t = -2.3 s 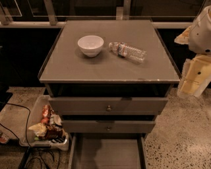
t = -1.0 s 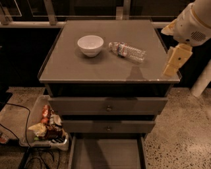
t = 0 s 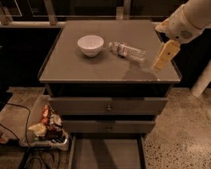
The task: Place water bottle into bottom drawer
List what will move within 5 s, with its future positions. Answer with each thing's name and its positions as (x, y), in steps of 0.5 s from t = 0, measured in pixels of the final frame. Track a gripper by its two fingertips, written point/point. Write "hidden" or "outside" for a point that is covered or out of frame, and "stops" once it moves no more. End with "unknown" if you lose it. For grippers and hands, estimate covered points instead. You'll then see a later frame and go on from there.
clear plastic water bottle: (128, 52) (128, 52) (128, 52) (128, 52) (128, 52) (128, 52) (128, 52) (127, 52) (128, 51) (131, 52) (136, 54)
robot gripper with yellow fingers: (155, 70)/(156, 28) (147, 65)/(151, 28) (139, 63)/(146, 29) (133, 62)/(142, 34) (128, 62)/(138, 37) (125, 60)/(135, 39) (125, 58)/(132, 43) (126, 55)/(129, 46) (127, 54)/(130, 45) (130, 55)/(133, 46) (136, 57)/(138, 47)

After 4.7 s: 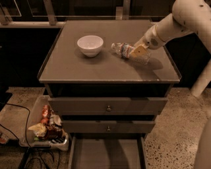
clear plastic water bottle: (132, 53) (139, 56) (148, 64) (153, 73) (149, 83) (144, 92) (134, 106) (131, 119) (127, 132) (125, 134) (122, 137)
robot gripper with yellow fingers: (131, 55)/(134, 46) (139, 59)/(142, 48) (148, 67)/(151, 56) (152, 78)/(155, 65) (149, 88)/(152, 75) (146, 99)/(148, 85) (136, 112)/(138, 99) (132, 125)/(134, 112) (127, 138)/(129, 126) (124, 140)/(127, 129) (122, 143)/(124, 133)

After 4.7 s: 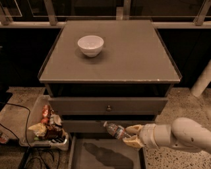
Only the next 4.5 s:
clear plastic water bottle: (124, 134) (121, 139) (118, 144) (116, 147) (115, 148) (115, 150) (113, 151) (111, 151) stops
robot gripper with yellow fingers: (123, 140)/(126, 129) (121, 145)/(123, 134) (118, 149)/(121, 140) (116, 153)/(118, 143) (115, 153)/(118, 144) (115, 156)/(118, 147) (113, 157)/(116, 148) (111, 156)/(114, 148) stops

